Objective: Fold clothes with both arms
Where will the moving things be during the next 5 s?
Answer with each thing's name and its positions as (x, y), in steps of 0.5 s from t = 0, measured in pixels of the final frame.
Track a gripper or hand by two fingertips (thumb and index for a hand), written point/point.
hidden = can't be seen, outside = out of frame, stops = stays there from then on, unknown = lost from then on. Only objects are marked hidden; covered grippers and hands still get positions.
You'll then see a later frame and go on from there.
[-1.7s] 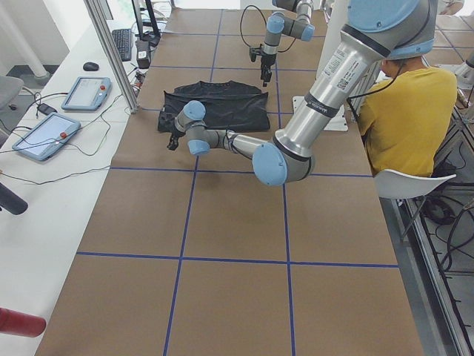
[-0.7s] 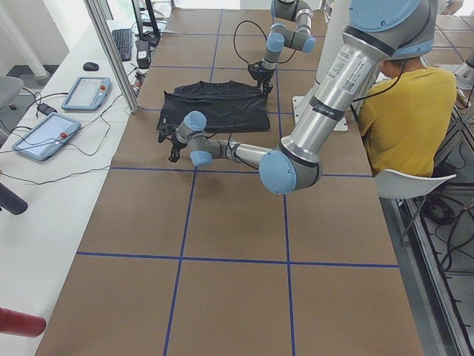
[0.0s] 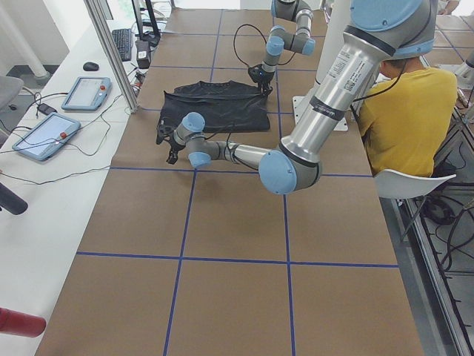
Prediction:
black T-shirt: (216, 108) (217, 107) (217, 107) (220, 106) (223, 105) stops
robot's right gripper: (263, 97)/(259, 90) (261, 94)/(261, 94) (261, 86)/(261, 86) (269, 86)/(269, 86) (268, 87)/(267, 84) (263, 87)/(265, 80) (260, 93)/(265, 88) stops

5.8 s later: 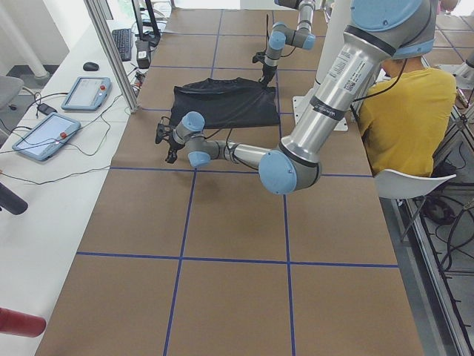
black T-shirt: (226, 104) (227, 104) (228, 104) (228, 103) (228, 103) (228, 103) (228, 103) (228, 103) (229, 102) (224, 102) (216, 102)
person's right hand: outside outside outside outside outside (438, 152)/(434, 158) (437, 154)/(433, 160) (436, 156)/(432, 163) (434, 161)/(431, 170) stops
robot's left gripper: (167, 160)/(169, 143) (167, 159)/(169, 142) (178, 149)/(177, 131) (221, 134)/(216, 116) (261, 127)/(252, 113) (280, 128)/(271, 116) (285, 127)/(278, 117) (282, 123)/(280, 121) (282, 115)/(281, 115) (276, 103)/(276, 103) (240, 94)/(240, 93)
robot's right gripper: (264, 89)/(265, 88) (266, 88)/(266, 88) (267, 87)/(268, 86) (269, 84)/(270, 84) (270, 84)/(270, 84) (270, 84)/(271, 83) (271, 84)/(271, 83) (271, 83)/(271, 83) (271, 82)/(271, 82) (268, 73)/(268, 73) (239, 63)/(240, 63)

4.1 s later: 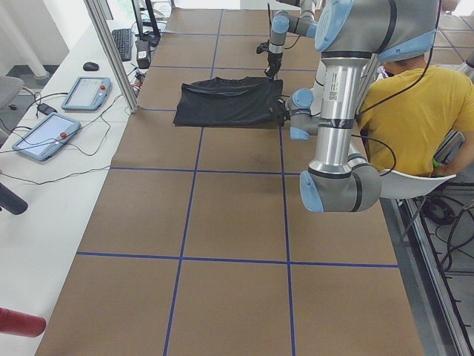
black T-shirt: (230, 102) (222, 102) (214, 102) (206, 101) (202, 101) (200, 102) stops
robot's left gripper: (282, 112)/(282, 112) (269, 100)/(269, 100) (230, 94)/(230, 94) (200, 101)/(200, 101) (172, 108)/(172, 107) (158, 109)/(153, 94) (160, 107)/(157, 89) (164, 143)/(170, 125) (159, 185)/(172, 167) (148, 222)/(166, 202) (162, 233)/(176, 210)
robot's right gripper: (271, 81)/(271, 81) (263, 70)/(264, 70) (230, 63)/(230, 63) (201, 66)/(201, 66) (185, 74)/(185, 73) (166, 70)/(177, 67) (162, 60)/(175, 56) (180, 38)/(189, 34) (199, 14)/(202, 8) (220, 5)/outside (233, 5)/outside

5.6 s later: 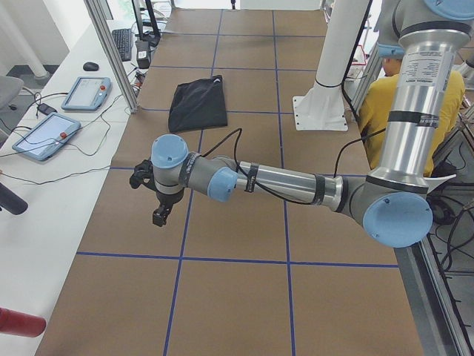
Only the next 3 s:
robot's left gripper: (163, 222)/(177, 200) (159, 208)/(174, 187) (161, 197)/(177, 177) (161, 190)/(178, 170) (162, 185)/(179, 166) stops

